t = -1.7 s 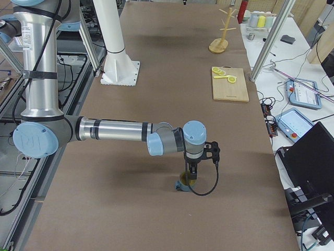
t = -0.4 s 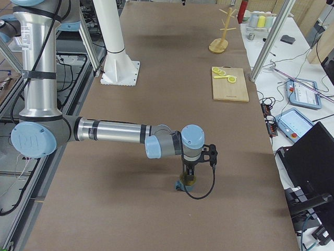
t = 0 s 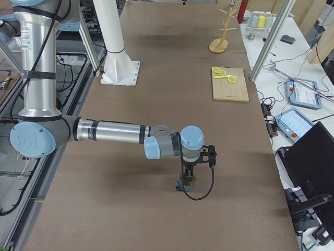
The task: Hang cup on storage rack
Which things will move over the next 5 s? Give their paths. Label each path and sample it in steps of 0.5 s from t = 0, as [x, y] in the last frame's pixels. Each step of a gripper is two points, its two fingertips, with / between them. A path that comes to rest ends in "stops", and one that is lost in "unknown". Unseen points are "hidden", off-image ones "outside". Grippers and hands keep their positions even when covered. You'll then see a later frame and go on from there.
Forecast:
blue cup with yellow inside: [186, 182] [186, 182] [186, 182] [186, 182] [186, 182] [187, 180] [188, 179] [193, 166] [206, 137] [198, 109] [189, 81]
robot's left gripper: outside/[182, 1] outside/[182, 1] outside/[183, 0] outside outside outside outside outside outside stops
robot's right gripper: [188, 159]/[189, 177] [185, 156]/[185, 174] [185, 163]/[185, 181] [191, 175]/[190, 193] [189, 180]/[188, 196] [188, 180]/[187, 194] [188, 186]/[188, 188] [193, 174]/[193, 175] [208, 140]/[208, 140] [200, 98]/[200, 98] [189, 78]/[189, 78]

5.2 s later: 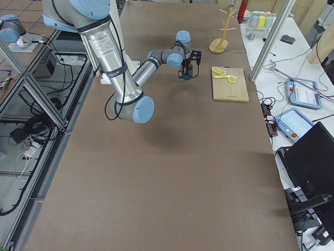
blue cup with yellow inside: [186, 72] [183, 72] [180, 71] [178, 71] [178, 71] hidden hidden [178, 71] stops
robot's left gripper: outside outside outside outside/[187, 1] [192, 3]/[191, 3] [199, 4]/[196, 5] [199, 16]/[194, 16] [187, 37]/[182, 39] [180, 48]/[175, 52] [177, 54]/[171, 59] [176, 58]/[170, 63]
robot's right gripper: [187, 74]/[187, 75] [180, 72]/[180, 72] [178, 71]/[178, 71] [179, 66]/[179, 72] [187, 66]/[186, 76] [194, 77]/[194, 88] [201, 89]/[202, 101] [207, 100]/[209, 111] [208, 103]/[209, 114] [207, 106]/[208, 117] [207, 107]/[208, 119]

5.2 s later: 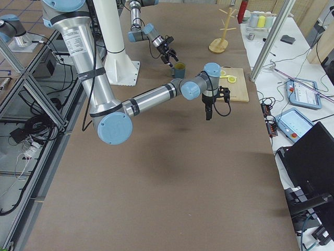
robot's left gripper: [176, 58]/[170, 64] [175, 60]/[170, 66] [175, 61]/[169, 67] [174, 61]/[169, 67] [174, 61]/[168, 67] [174, 64]/[169, 70] [175, 64]/[169, 70] [177, 63]/[172, 69] [179, 62]/[174, 69] [181, 62]/[177, 68] [181, 63]/[177, 68]

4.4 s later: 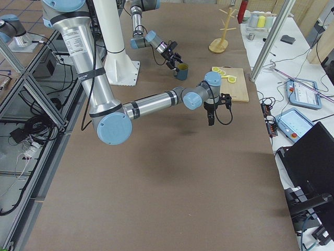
blue cup with yellow inside: [182, 72] [183, 71] [185, 69] [188, 67] [201, 56] [206, 45] [210, 35] [214, 29] [219, 25] [224, 20] [228, 17]
robot's left gripper: [181, 62]/[177, 69] [181, 63]/[177, 68] [181, 63]/[177, 68] [187, 59]/[182, 63] [200, 48]/[197, 50] [206, 36]/[205, 35] [206, 31]/[207, 27] [210, 25]/[213, 19] [217, 20]/[222, 11] [220, 17]/[225, 8] [221, 17]/[227, 7]

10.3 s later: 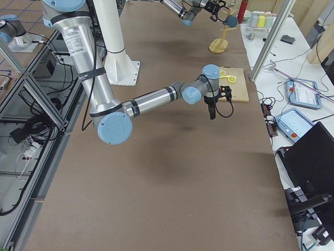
robot's left gripper: [220, 17]/[227, 6] [218, 14]/[224, 2] [210, 11]/outside [207, 10]/[208, 4] [211, 2]/[209, 2] outside/[211, 1] outside/[207, 0] outside/[201, 1] outside/[191, 3] outside/[186, 2] outside/[184, 2]
robot's right gripper: [210, 107]/[212, 119] [211, 106]/[213, 118] [215, 107]/[218, 119] [220, 112]/[224, 125] [223, 121]/[228, 135] [222, 133]/[227, 148] [218, 143]/[222, 158] [212, 152]/[215, 168] [208, 153]/[211, 169] [207, 152]/[211, 169] [205, 151]/[208, 168]

